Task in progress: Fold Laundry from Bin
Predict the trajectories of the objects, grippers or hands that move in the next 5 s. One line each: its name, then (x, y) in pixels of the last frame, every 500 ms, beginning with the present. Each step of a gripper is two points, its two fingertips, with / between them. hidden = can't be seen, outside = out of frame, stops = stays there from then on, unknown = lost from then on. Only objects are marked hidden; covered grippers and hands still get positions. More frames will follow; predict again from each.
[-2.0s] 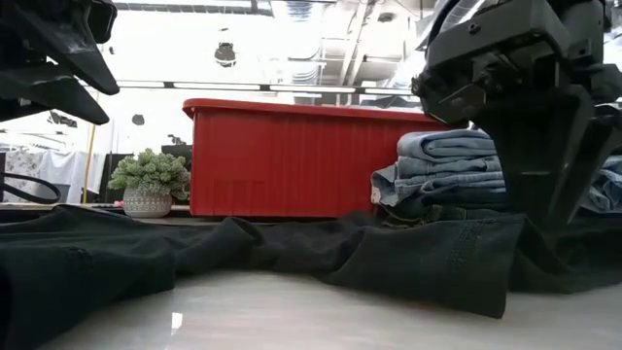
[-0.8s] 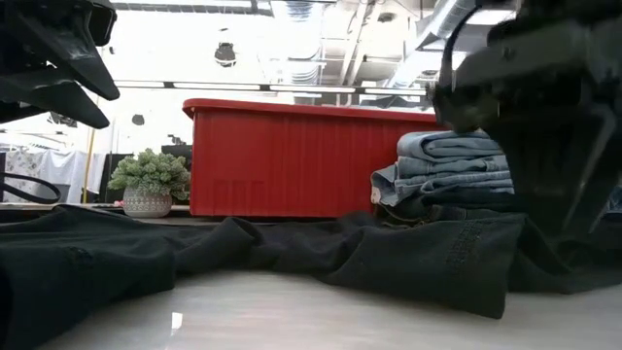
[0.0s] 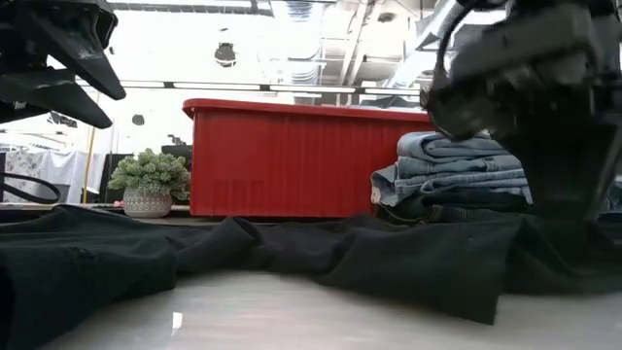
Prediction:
black pants: (284, 253) (290, 250) (290, 250) (296, 248) (289, 244) (280, 240) (256, 233) (199, 233) (190, 224) (219, 160) (230, 166)
robot's left gripper: (111, 118)/(122, 95) (153, 133)/(157, 123) (224, 186)/(224, 186) (255, 249)/(255, 249) (283, 241)/(283, 241) (279, 168)/(279, 168) (124, 204)/(124, 204) (80, 216)/(80, 216) (127, 238)/(127, 238) (107, 198)/(107, 198) (26, 89)/(26, 89)
robot's right gripper: (556, 269)/(556, 269) (492, 209)/(492, 209) (480, 209)/(480, 209) (475, 184)/(475, 184) (420, 115)/(420, 115) (411, 111)/(411, 111) (335, 46)/(335, 46) (293, 27)/(293, 27) outside outside outside

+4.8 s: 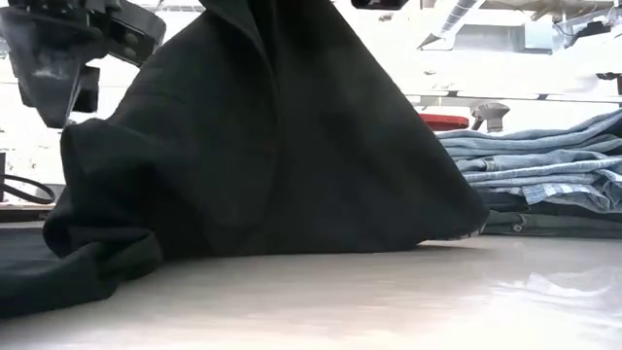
black pants: (238, 167) (219, 163) (146, 160) (146, 169) (146, 178) (151, 178) (161, 184) (185, 214) stops
robot's left gripper: (53, 119)/(53, 119) outside outside outside (7, 76)/(7, 76) (26, 77)/(26, 77) (42, 81)/(42, 81) outside (1, 33)/(1, 33) outside outside
robot's right gripper: outside outside outside outside outside/(11, 9) outside outside/(63, 27) (85, 29)/(99, 81) (399, 136)/(351, 170) (411, 81)/(353, 123) (368, 78)/(309, 121)

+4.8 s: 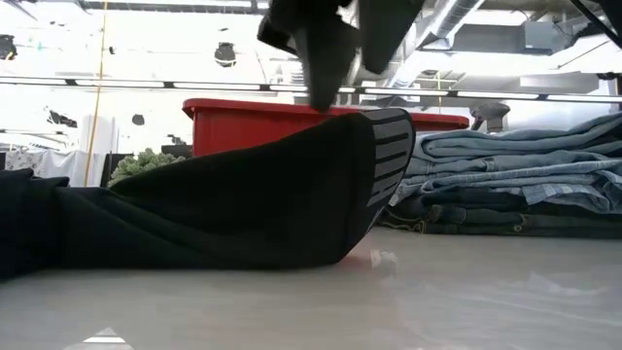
black pants: (185, 214) (177, 216) (170, 218) (165, 219) (165, 219) (164, 218) (151, 214) (126, 175) (97, 165) (87, 175) (83, 180)
robot's left gripper: outside outside outside (48, 89)/(36, 77) (62, 179)/(33, 179) (40, 226)/(31, 227) (18, 141)/(18, 141) outside outside outside outside
robot's right gripper: (378, 71)/(323, 113) (369, 138)/(313, 167) (330, 175)/(328, 176) (346, 156)/(345, 156) (345, 154)/(344, 155) (341, 153)/(340, 153) (347, 155)/(346, 155) (305, 95)/(305, 95) (223, 84)/(223, 85) (201, 109)/(201, 110) (184, 122)/(184, 123)

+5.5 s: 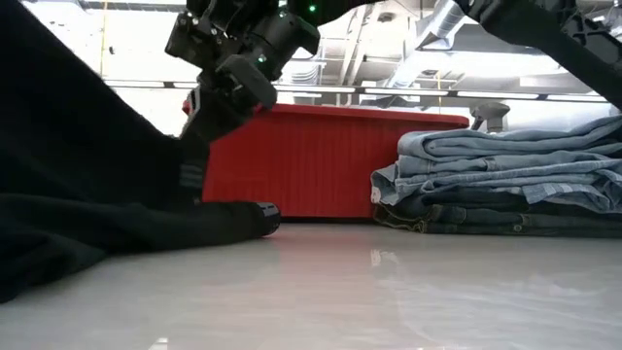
black pants: (73, 194) (71, 204) (70, 213) (68, 222) (68, 222) (68, 222) (68, 215) (68, 208) (71, 209) (72, 211) (73, 218)
robot's right gripper: (172, 156)/(170, 156) (176, 155)/(175, 157) (177, 152)/(177, 158) (123, 164)/(130, 168) (114, 173)/(122, 175) (106, 179)/(116, 180) (123, 218)/(129, 218) (129, 195)/(129, 195) (153, 172)/(154, 172) (150, 176)/(152, 177) (160, 196)/(168, 199)

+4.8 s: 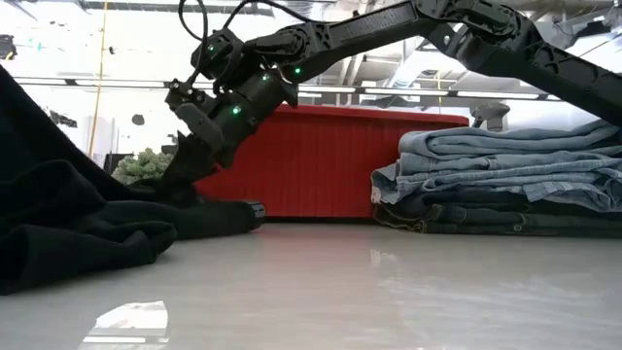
black pants: (70, 214) (76, 224) (78, 226) (78, 226) (78, 226) (78, 226) (78, 226) (78, 226) (80, 222) stops
robot's left gripper: outside outside outside outside (92, 116)/(101, 109) (128, 170)/(141, 157) (134, 177)/(144, 164) (155, 193)/(163, 187) (156, 170)/(156, 170) (141, 171)/(141, 171) (125, 174)/(125, 174)
robot's right gripper: (157, 187)/(161, 188) (162, 197)/(173, 199) (141, 180)/(142, 174) (150, 190)/(152, 184) (162, 140)/(166, 141) (282, 8)/(279, 25) outside outside outside outside (158, 140)/(158, 140)

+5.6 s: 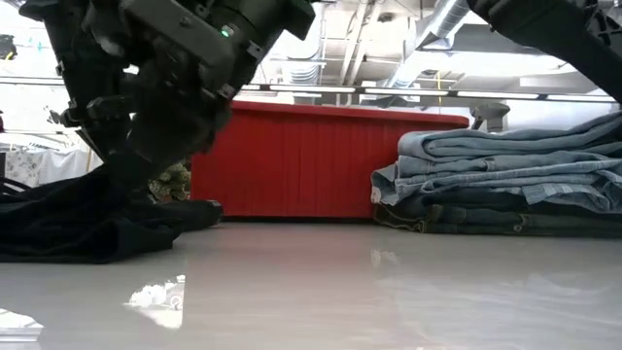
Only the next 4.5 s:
black pants: (74, 218) (74, 218) (74, 220) (75, 222) (75, 224) (74, 226) (73, 228) (81, 229) (100, 232) (112, 233)
robot's left gripper: (125, 173)/(125, 173) (123, 174)/(123, 174) (114, 175)/(114, 175) (122, 171)/(122, 171) (94, 172)/(102, 177) (114, 124)/(128, 102) (29, 189)/(36, 179) outside outside outside
robot's right gripper: (107, 192)/(107, 192) (134, 216)/(134, 216) (157, 250)/(157, 250) (159, 254)/(159, 254) (159, 256)/(159, 256) (167, 261)/(167, 261) (167, 260)/(167, 260) (178, 264)/(178, 264) (209, 261)/(210, 261) (244, 211)/(248, 215)

